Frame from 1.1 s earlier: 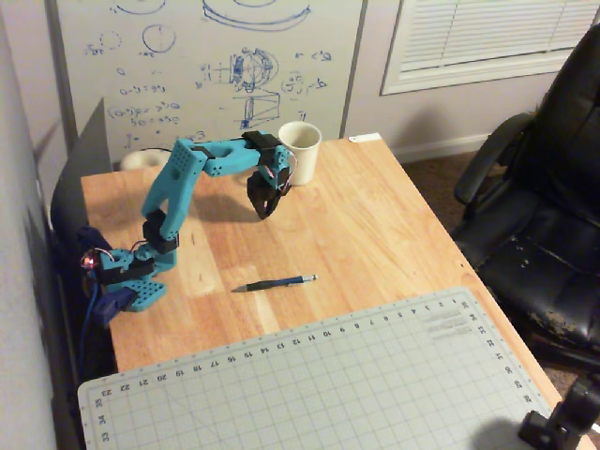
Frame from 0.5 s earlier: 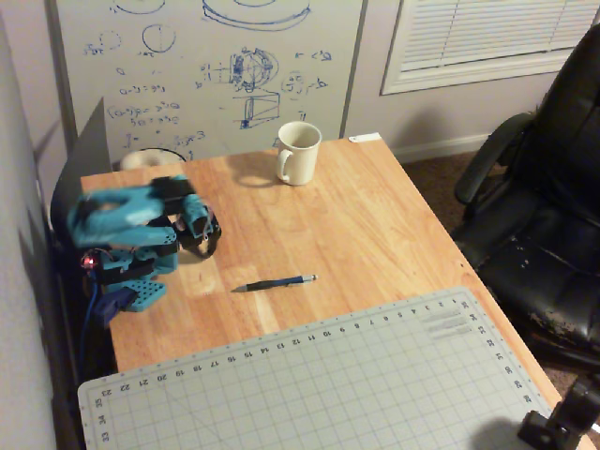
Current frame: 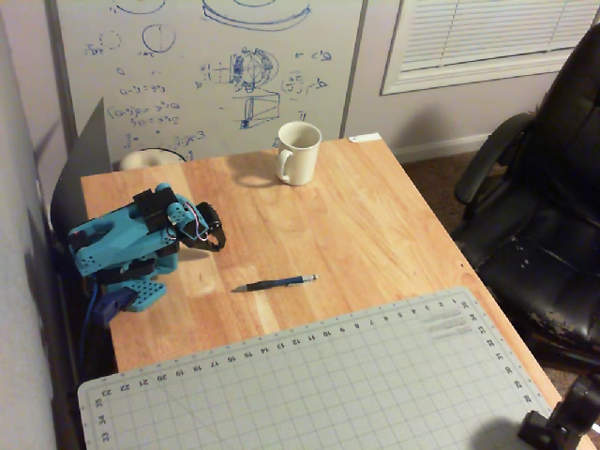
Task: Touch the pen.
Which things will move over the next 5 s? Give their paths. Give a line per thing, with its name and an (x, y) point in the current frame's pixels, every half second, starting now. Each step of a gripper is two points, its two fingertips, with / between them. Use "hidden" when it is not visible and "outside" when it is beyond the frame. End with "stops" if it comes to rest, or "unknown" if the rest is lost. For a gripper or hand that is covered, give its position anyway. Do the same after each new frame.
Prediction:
robot gripper: (217, 250)/(221, 248) (217, 250)/(221, 248) (217, 250)/(221, 248) (217, 250)/(221, 248) (217, 250)/(221, 248) (217, 250)/(221, 248) (241, 248)/(246, 246) (265, 246)/(271, 244) (285, 250)/(290, 249) (283, 276)/(289, 276) (282, 284)/(288, 284)

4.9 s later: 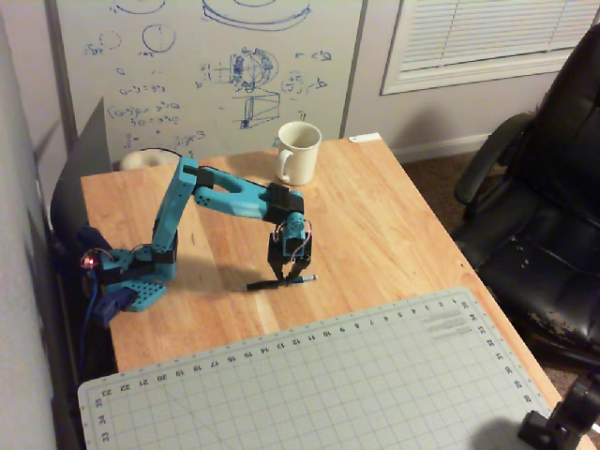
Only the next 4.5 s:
blue and black pen: (275, 283) (275, 283) (272, 276) (269, 270) stops
robot gripper: (282, 284)/(288, 284) (282, 284)/(288, 284) (277, 284)/(283, 282) (277, 274)/(283, 272) (280, 261)/(288, 261) (280, 259)/(286, 258) (279, 258)/(285, 257) (278, 263)/(284, 262) stops

